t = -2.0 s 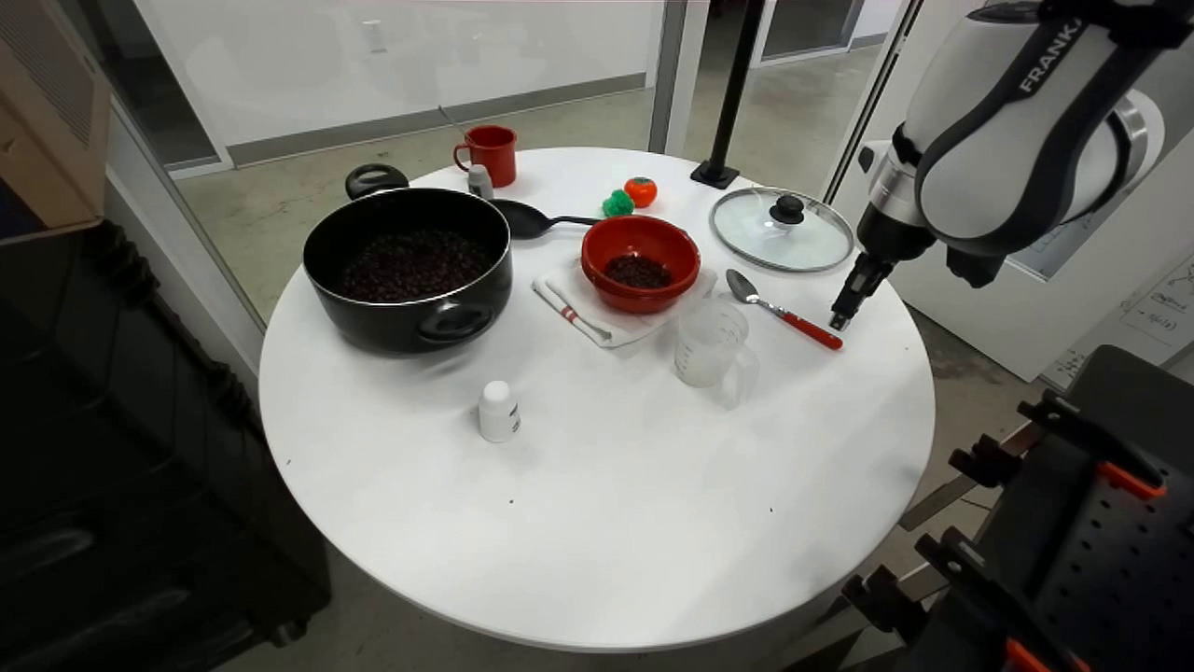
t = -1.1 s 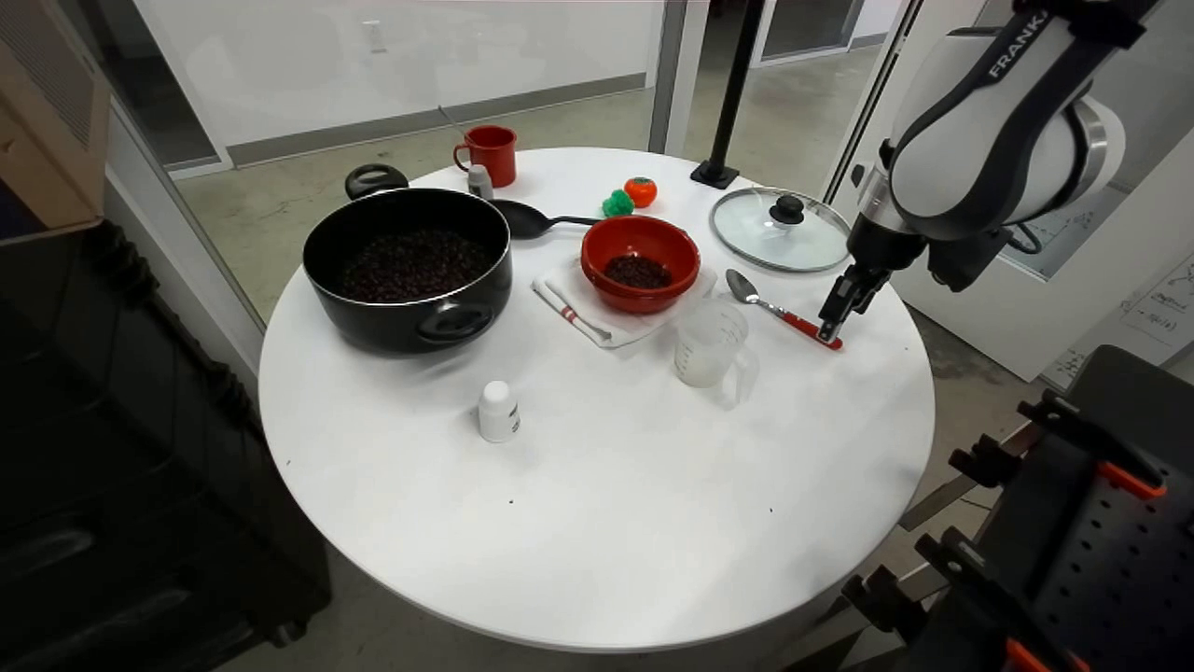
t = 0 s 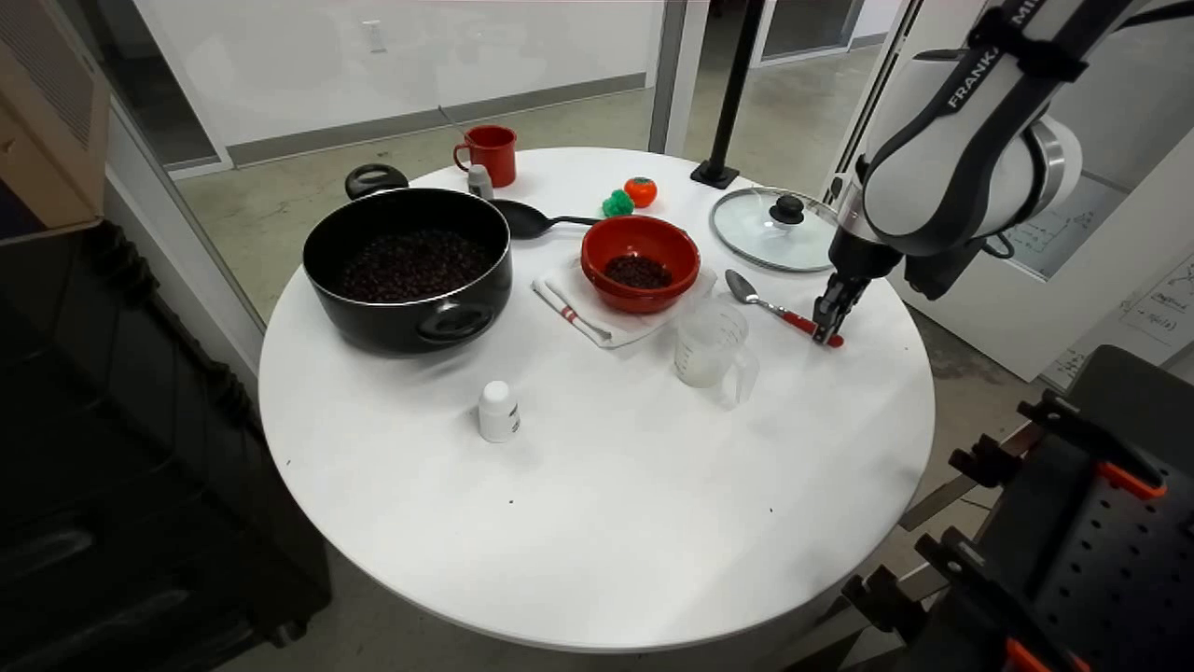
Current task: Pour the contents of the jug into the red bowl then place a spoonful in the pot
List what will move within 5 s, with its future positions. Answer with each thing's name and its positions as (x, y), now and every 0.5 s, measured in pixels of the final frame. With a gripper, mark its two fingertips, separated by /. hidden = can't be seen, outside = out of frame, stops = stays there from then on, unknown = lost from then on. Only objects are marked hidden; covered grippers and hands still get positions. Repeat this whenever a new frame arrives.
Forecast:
metal spoon with red handle: (780, 312) (786, 306) (795, 269) (788, 238) (773, 226) (774, 231) (774, 230) (749, 217) (742, 224) (735, 230) (727, 234)
gripper: (828, 332)/(819, 342) (830, 334)/(824, 340) (839, 297)/(832, 301) (848, 260)/(841, 265) (824, 241)/(818, 248) (841, 236)/(837, 245) (844, 230)/(839, 240) (793, 216)/(785, 225) (768, 237)/(759, 247) (776, 248)/(767, 259) (774, 231)/(766, 243)

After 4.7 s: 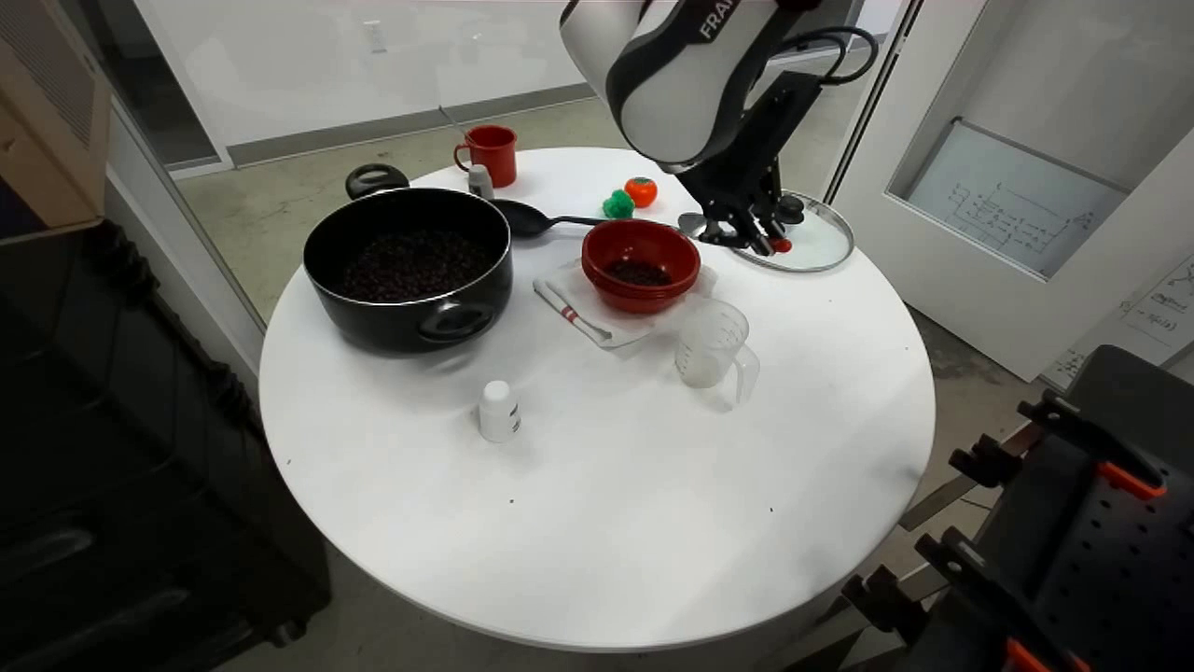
metal spoon with red handle: (731, 233) (724, 234) (717, 235) (711, 235) (715, 234) (718, 233) (718, 245) (706, 260) (685, 271) (676, 265) (700, 257)
gripper: (778, 238)/(770, 250) (764, 226)/(756, 237) (757, 215)/(748, 227) (758, 248)/(750, 261) (773, 249)/(765, 263) (768, 234)/(760, 248) (768, 242)/(760, 255) (754, 257)/(746, 270) (732, 268)/(723, 280) (718, 260)/(709, 272) (744, 248)/(735, 260)

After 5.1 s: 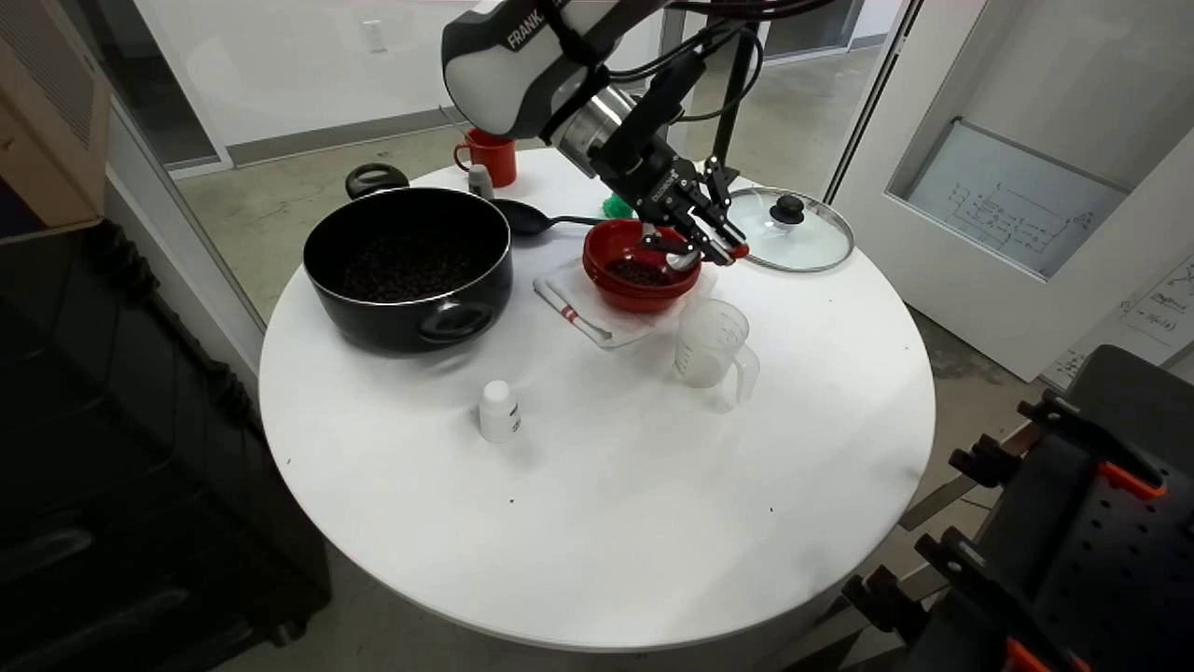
metal spoon with red handle: (703, 256) (684, 268) (667, 269) (662, 271) (663, 273) (658, 273) (650, 272) (656, 262) (671, 244) (686, 226) (664, 187)
gripper: (746, 249)/(736, 261) (735, 276)/(726, 290) (716, 280)/(707, 293) (703, 280)/(694, 291) (719, 286)/(710, 294) (708, 283)/(699, 289) (702, 281)/(693, 287) (711, 277)/(702, 284) (742, 267)/(733, 274) (755, 243)/(745, 250) (727, 206)/(715, 213)

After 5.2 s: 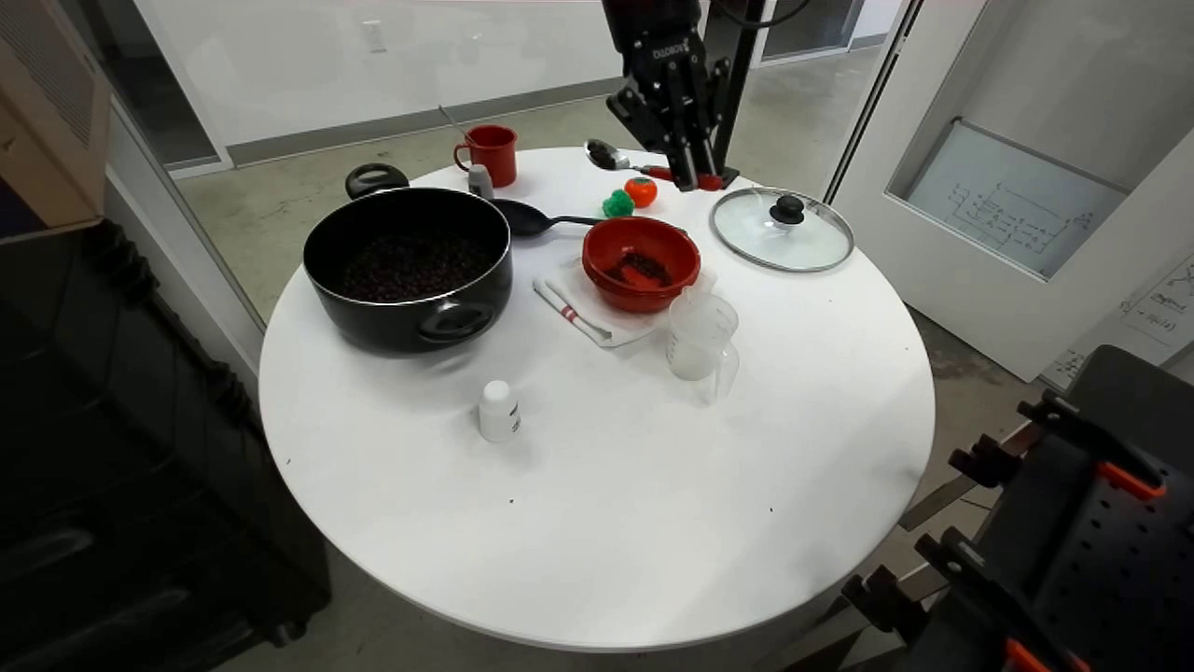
metal spoon with red handle: (651, 170) (598, 138) (581, 132) (581, 140) (566, 166) (543, 175) (523, 182) (504, 179) (506, 185) (509, 178) (519, 164)
gripper: (709, 185)/(696, 191) (648, 142)/(632, 150) (638, 143)/(621, 151) (638, 154)/(622, 162) (620, 181)/(605, 190) (598, 193)/(583, 201) (578, 204)/(563, 212) (560, 200)/(544, 209) (561, 210)/(546, 219) (568, 193)/(554, 204) (578, 177)/(564, 190)

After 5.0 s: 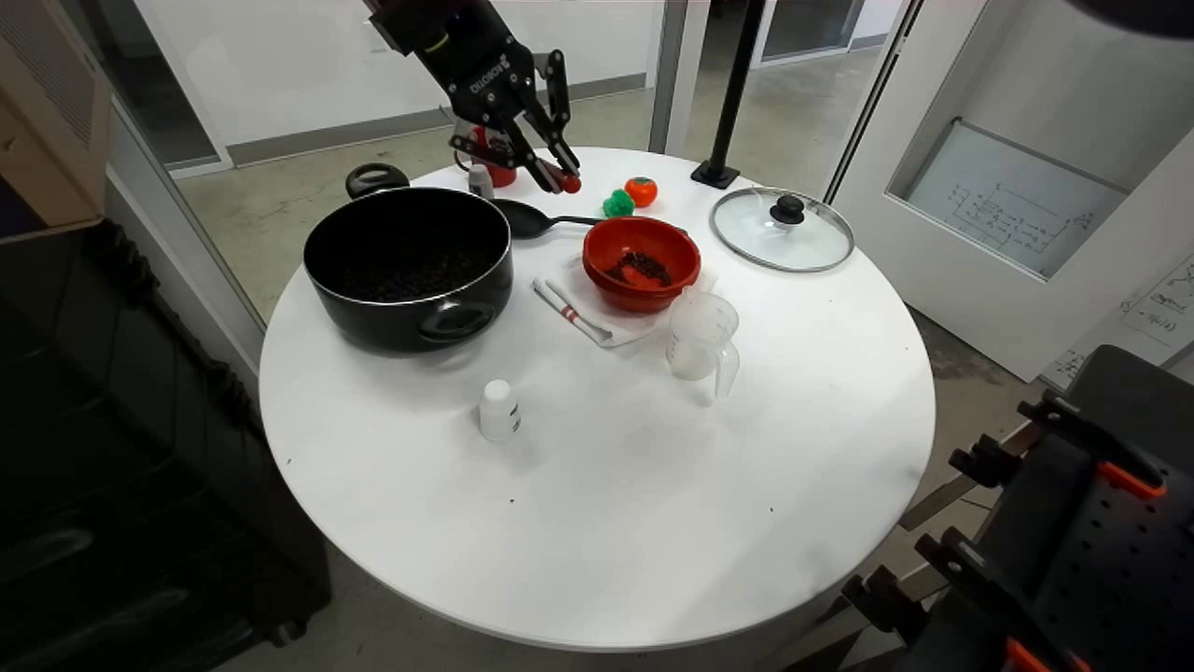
metal spoon with red handle: (519, 164) (515, 175) (511, 186) (507, 196) (499, 194) (493, 193) (491, 204) (483, 211) (464, 217) (418, 204) (403, 204)
gripper: (578, 177)/(564, 190) (573, 197)/(559, 210) (561, 216)/(545, 228) (574, 222)/(557, 233) (561, 222)/(542, 232) (559, 222)/(540, 231) (561, 240)/(542, 249) (555, 248)/(537, 257) (541, 259)/(523, 268) (457, 237)/(437, 242) (438, 221)/(418, 226)

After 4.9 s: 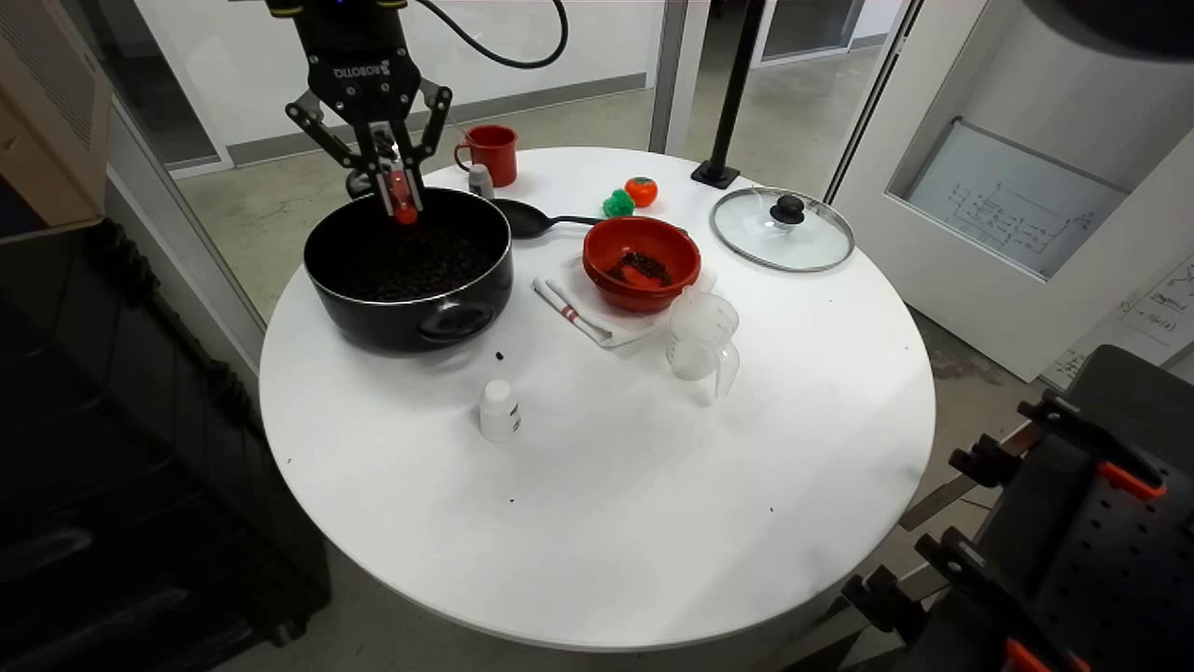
metal spoon with red handle: (384, 194) (456, 232) (486, 248) (474, 226) (483, 214) (504, 209) (507, 215) (525, 205) (543, 203) (540, 214) (545, 233)
gripper: (423, 211)/(403, 215) (505, 255)/(486, 261) (536, 261)/(515, 267) (508, 248)/(487, 252) (509, 223)/(489, 225) (532, 231)/(514, 234) (538, 242)/(520, 246) (554, 228)/(537, 230) (573, 222)/(557, 225) (567, 235)/(550, 239) (573, 252)/(557, 256)

